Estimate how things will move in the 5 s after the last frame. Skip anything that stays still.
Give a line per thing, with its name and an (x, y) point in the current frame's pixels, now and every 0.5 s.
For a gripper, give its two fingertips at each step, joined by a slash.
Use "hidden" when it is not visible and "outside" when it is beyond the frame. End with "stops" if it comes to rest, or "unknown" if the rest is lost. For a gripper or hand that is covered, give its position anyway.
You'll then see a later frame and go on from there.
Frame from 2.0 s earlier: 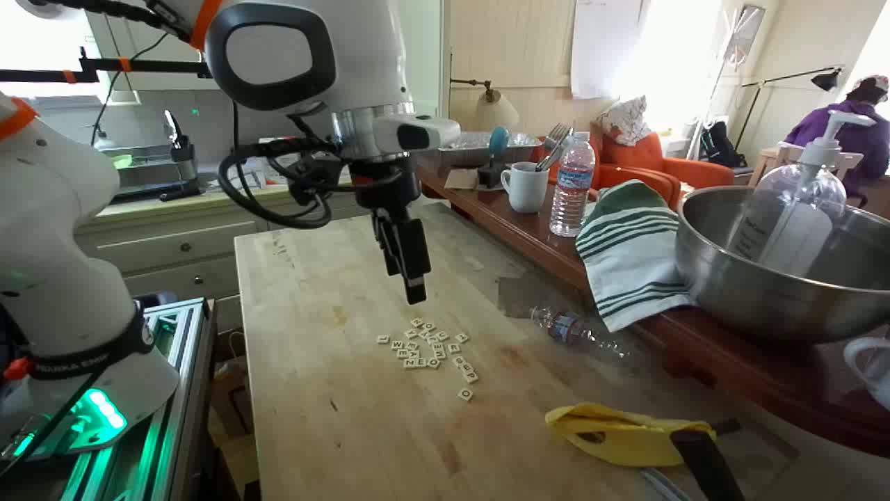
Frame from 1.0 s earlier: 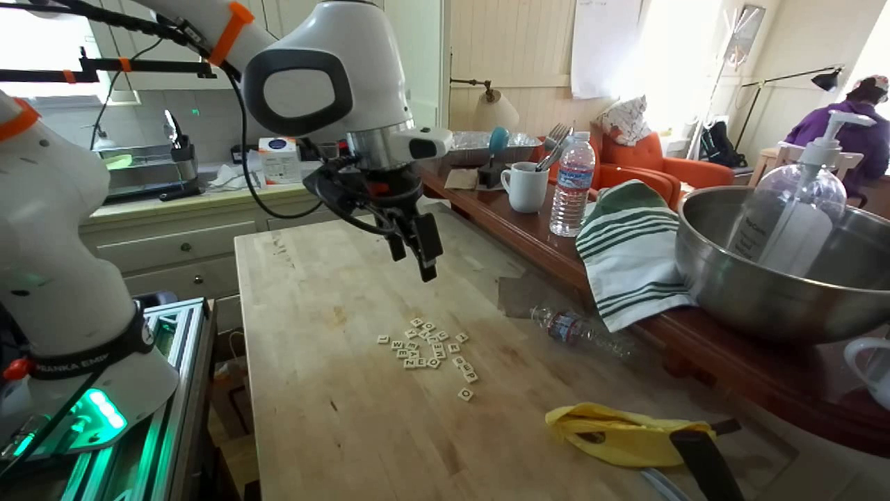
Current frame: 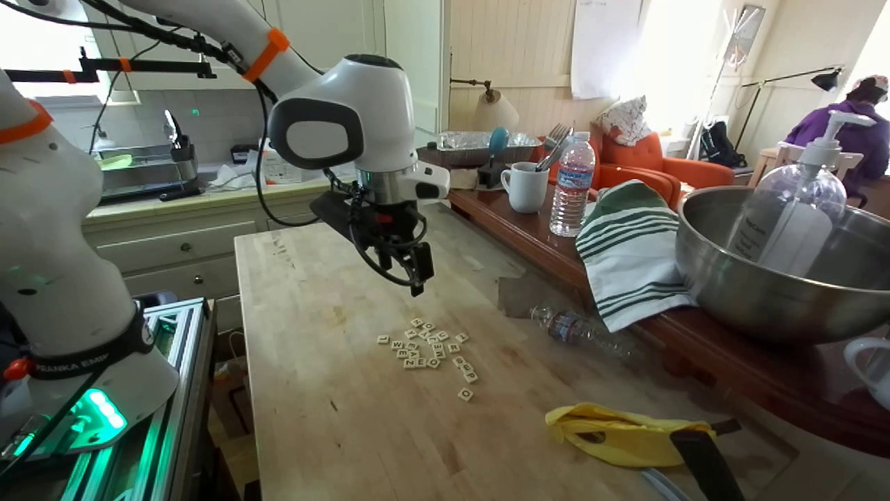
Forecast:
gripper: (417, 294)/(387, 271) (408, 313)/(393, 301) (413, 316)/(413, 316) (417, 320)/(417, 320) (418, 316)/(418, 316) (423, 309)/(422, 308) (429, 307)/(429, 307) (431, 318)/(431, 318) (435, 324)/(435, 324) (437, 320)/(436, 320) (435, 316)/(435, 316)

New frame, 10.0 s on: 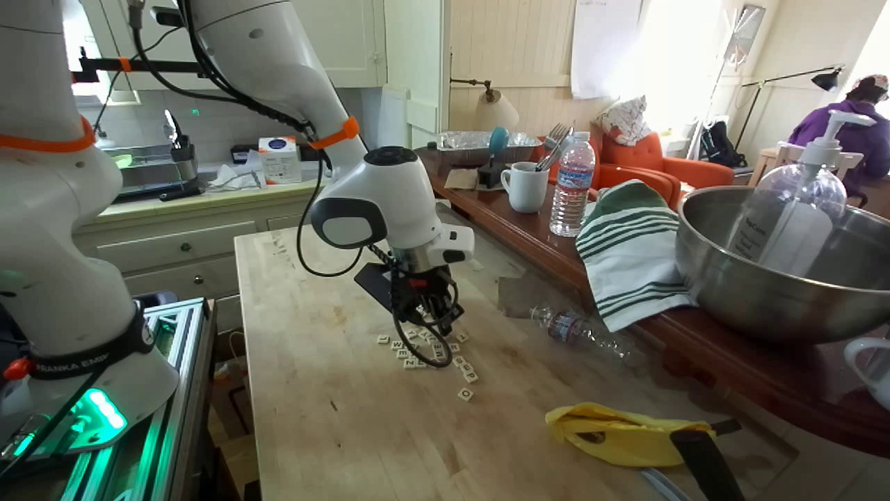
cream letter tile: (441, 335) (437, 329) (434, 325) (432, 322) (429, 320) (427, 319) (426, 317) (422, 314) (418, 312) stops
gripper: (446, 332)/(446, 332) (442, 324)/(442, 323) (439, 319)/(439, 319) (435, 319)/(435, 318) (432, 317)/(431, 317) (430, 316)/(430, 315) (429, 315)/(429, 315) (425, 311)/(425, 311) (421, 308)/(421, 308) (416, 305)/(416, 305) (414, 300)/(414, 300)

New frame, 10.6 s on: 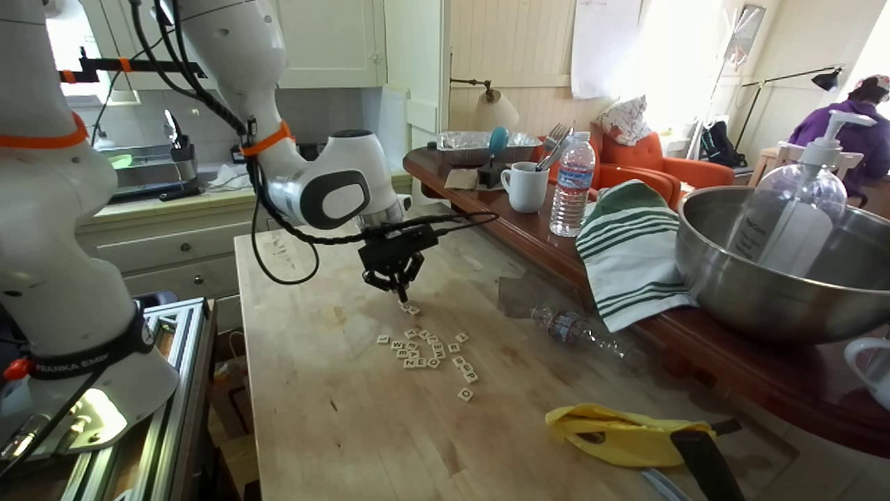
gripper: (404, 298)/(404, 298) (402, 299)/(402, 299) (402, 299)/(401, 300) (401, 300)/(401, 300) (400, 301)/(400, 302) (400, 301)/(400, 301) (400, 301)/(400, 301) (398, 300)/(398, 300) (401, 291)/(400, 291) (414, 292)/(413, 292) (425, 300)/(425, 300)

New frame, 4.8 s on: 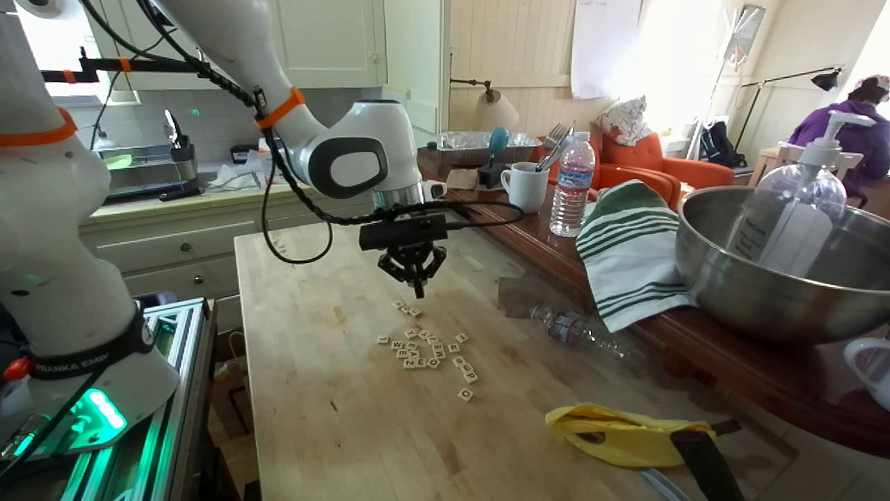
gripper: (422, 295)/(421, 295) (429, 314)/(428, 314) (434, 333)/(433, 333) (459, 334)/(459, 334) (466, 339)/(466, 339) (465, 337)/(465, 337) (461, 343)/(461, 343) stops

